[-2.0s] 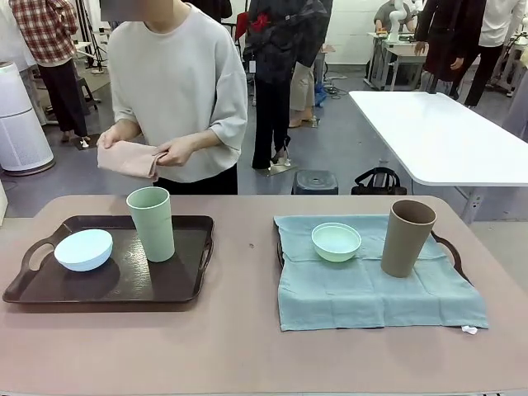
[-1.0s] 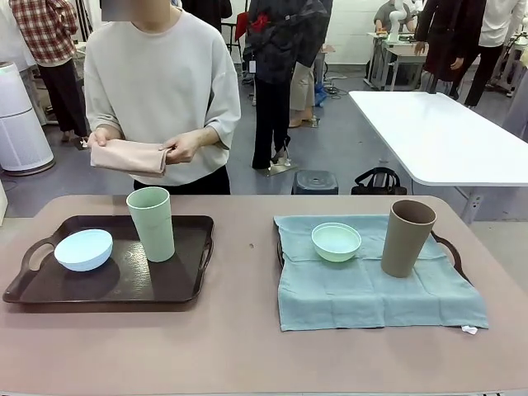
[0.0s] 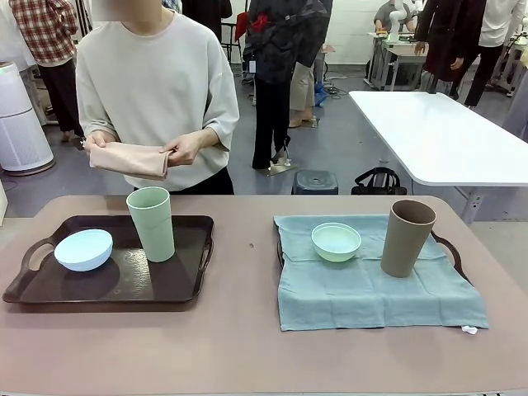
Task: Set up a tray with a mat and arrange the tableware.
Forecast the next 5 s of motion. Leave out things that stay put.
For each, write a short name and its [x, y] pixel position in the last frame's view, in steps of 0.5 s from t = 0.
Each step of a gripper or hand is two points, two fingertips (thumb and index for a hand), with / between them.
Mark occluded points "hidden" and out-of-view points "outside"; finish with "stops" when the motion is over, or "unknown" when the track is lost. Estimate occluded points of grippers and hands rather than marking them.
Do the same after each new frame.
pink cloth mat: [129, 160] [138, 155] [147, 151] [157, 146] [182, 162] [179, 165] [179, 164] [172, 163] [172, 164] [175, 162] [168, 154]
hand on the left: [102, 146]/[92, 148] [113, 146]/[103, 150] [123, 147]/[114, 152] [133, 147]/[125, 153] [158, 134]/[158, 149] [168, 126]/[167, 138] [171, 118]/[168, 137] [157, 124]/[159, 139] [136, 127]/[141, 139] [115, 122]/[117, 134] [116, 115]/[117, 126]
hand on the right: [160, 151]/[167, 158] [164, 143]/[171, 150] [168, 135]/[175, 142] [172, 127]/[178, 134] [182, 125]/[182, 132] [174, 125]/[178, 134] [172, 127]/[178, 134] [177, 127]/[177, 134] [192, 127]/[188, 135] [220, 126]/[215, 135] [222, 122]/[218, 130]
robot's right gripper: outside outside outside outside outside [490, 167]/[470, 140] [400, 155]/[378, 154] [364, 173]/[345, 179] [363, 171]/[345, 177] [326, 167]/[313, 182] [243, 167]/[234, 184]

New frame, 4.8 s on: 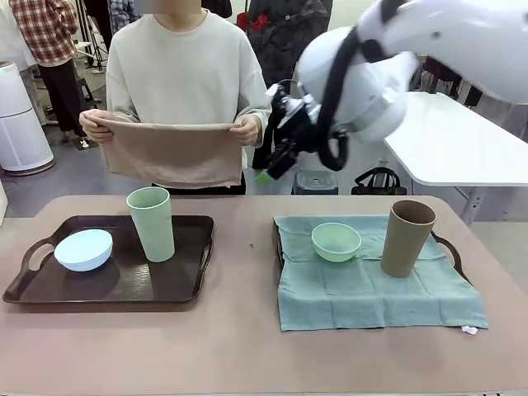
tall green cup: [152, 224] [152, 224] [152, 224] [152, 224] [152, 224] [152, 224] [151, 224] [149, 224] [148, 224] [141, 225] [141, 224]
pink cloth mat: [172, 153] [162, 154] [152, 154] [164, 155] [175, 153] [172, 152] [158, 148] [156, 148] [165, 161] stops
hand on the left: [110, 118]/[110, 130] [127, 110]/[127, 119] [143, 102]/[145, 108] [151, 102]/[152, 108] [157, 109]/[157, 116] [153, 108]/[149, 115] [144, 104]/[136, 111] [142, 102]/[134, 111] [165, 114]/[165, 124] [168, 119]/[164, 128] [167, 121]/[164, 130]
hand on the right: [234, 124]/[230, 131] [204, 120]/[200, 127] [174, 117]/[170, 124] [164, 108]/[161, 114] [174, 100]/[172, 105] [175, 113]/[173, 119] [161, 108]/[157, 116] [164, 107]/[161, 113] [174, 118]/[169, 125] [172, 121]/[168, 127] [173, 123]/[170, 129]
robot's left gripper: outside [2, 177]/outside [8, 177]/outside [25, 194]/outside [48, 216]/[4, 215] [56, 224]/[16, 221] [62, 229]/[22, 227] [70, 235]/[32, 234] [78, 241]/[42, 242] [83, 244]/[46, 246] [77, 253]/[65, 254]
robot's right gripper: [274, 164]/[263, 181] [213, 175]/[210, 192] [212, 178]/[209, 194] [207, 211]/[218, 231] [183, 208]/[192, 228] [178, 208]/[177, 225] [165, 214]/[162, 230] [160, 219]/[158, 235] [150, 223]/[149, 239] [143, 223]/[143, 239] [140, 228]/[141, 237]

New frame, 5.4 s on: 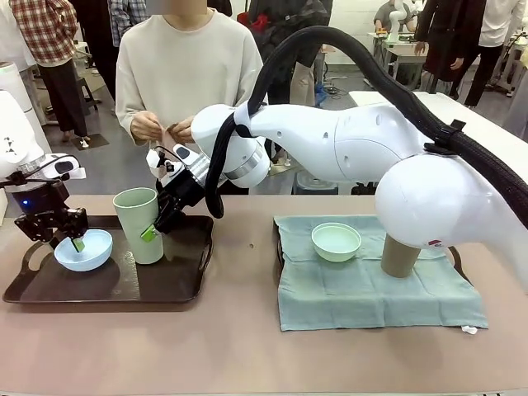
light blue bowl: [83, 250] [91, 247] [83, 234] [45, 173] [43, 168] [40, 162] [37, 157] stops
tall green cup: [139, 224] [139, 224] [139, 210] [135, 147] [132, 143] [129, 140] [125, 136] [125, 134] stops
pink cloth mat: [167, 165] [172, 169] [178, 166] [172, 149] [149, 176] [127, 203] [105, 230] [103, 256] [101, 276] stops
hand on the left: [158, 121]/[161, 130] [132, 118]/[140, 130] [114, 114]/[121, 126] [81, 79]/[88, 93] [54, 129]/[59, 141] [27, 179]/[29, 189] [0, 229]/[0, 237] [0, 275]/[0, 282] [20, 250]/[2, 269] [45, 226]/[36, 239] [68, 198]/[65, 203]
hand on the right: [177, 125]/[172, 131] [202, 130]/[197, 136] [239, 125]/[233, 132] [238, 97]/[234, 106] [219, 138]/[217, 146] [200, 179]/[200, 186] [181, 219]/[183, 227] [179, 267]/[177, 276] [196, 241]/[203, 254] [207, 222]/[211, 232] [221, 198]/[221, 204]
robot's left gripper: [78, 250]/[63, 251] [72, 249]/[70, 250] [63, 236]/[61, 236] [22, 174]/[21, 174] [11, 154]/[9, 154] stops
robot's right gripper: [141, 228]/[142, 237] [141, 227]/[142, 238] [141, 209]/[143, 224] [140, 148]/[140, 165] [131, 132]/[131, 149] stops

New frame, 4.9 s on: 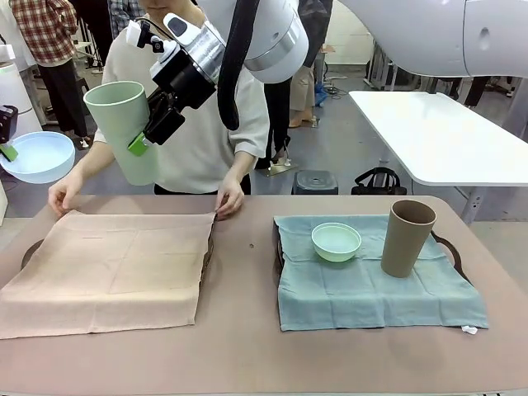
light blue bowl: [37, 157] [37, 157] [43, 182] [54, 213] [64, 229] [70, 236] [76, 243] [84, 244] [92, 245] [97, 245] [97, 245]
tall green cup: [125, 132] [125, 132] [134, 157] [142, 187] [143, 203] [143, 211] [142, 219] [144, 223] [146, 228] stops
hand on the left: [66, 207]/[63, 215] [108, 195]/[102, 198] [130, 199]/[124, 205] [127, 202]/[123, 209] [129, 203]/[126, 210] [136, 202]/[133, 210] [144, 202]/[140, 210] [148, 203]/[144, 212] [152, 205]/[148, 213] [155, 205]/[152, 214] [157, 205]/[154, 214]
hand on the right: [217, 207]/[217, 214] [233, 191]/[236, 195] [244, 193]/[249, 198] [245, 195]/[250, 202] [244, 196]/[250, 203] [247, 197]/[253, 204] [251, 198]/[257, 205] [253, 198]/[258, 206] stops
robot's left gripper: [13, 158]/[11, 158] [13, 158]/[11, 158] [16, 177]/[15, 177] [36, 222]/[35, 222] [41, 224]/[40, 224] [45, 229]/[43, 229] [55, 243]/[54, 243] [66, 241]/[65, 241] [74, 241]/[73, 241] [89, 244]/[64, 245] [87, 240]/[57, 241]
robot's right gripper: [132, 134]/[132, 151] [132, 134]/[132, 151] [138, 153]/[139, 171] [150, 194]/[154, 212] [148, 199]/[150, 216] [145, 211]/[149, 228] [144, 218]/[147, 236] [146, 228]/[149, 246] [148, 230]/[151, 248] [148, 228]/[152, 248] [162, 221]/[164, 241]

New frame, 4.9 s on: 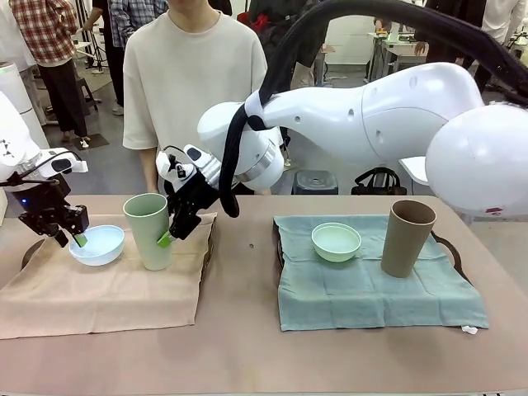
robot's left gripper: [86, 243]/[62, 243] [77, 233]/[49, 233] [67, 197]/[38, 190] [83, 178]/[54, 169] [77, 174]/[47, 167] [80, 174]/[50, 167] [80, 174]/[50, 167] [80, 174]/[50, 167] [73, 185]/[44, 180] [66, 203]/[38, 202] [69, 174]/[44, 184]
robot's right gripper: [156, 224]/[159, 244] [194, 210]/[191, 227] [252, 166]/[231, 174] [315, 137]/[281, 146] [353, 114]/[318, 120] [344, 116]/[309, 122] [344, 115]/[309, 121] [344, 115]/[309, 121] [385, 151]/[349, 154] [444, 189]/[406, 178] [483, 191]/[454, 161]

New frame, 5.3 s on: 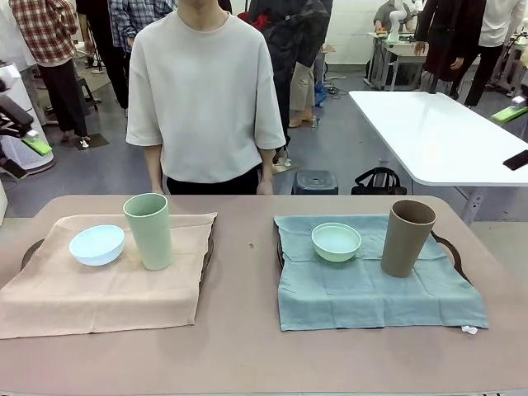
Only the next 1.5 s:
robot's left gripper: [46, 155]/[25, 177] outside outside outside
robot's right gripper: [509, 166]/[498, 122] outside outside outside

